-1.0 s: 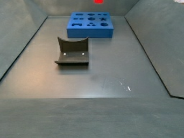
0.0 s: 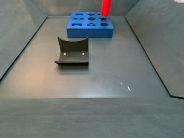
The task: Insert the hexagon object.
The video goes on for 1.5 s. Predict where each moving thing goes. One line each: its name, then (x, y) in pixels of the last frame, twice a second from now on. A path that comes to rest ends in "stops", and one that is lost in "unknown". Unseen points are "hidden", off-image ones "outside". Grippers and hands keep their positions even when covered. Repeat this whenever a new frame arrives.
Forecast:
red hexagonal peg: (106, 6) (108, 9) (108, 12) (106, 13)

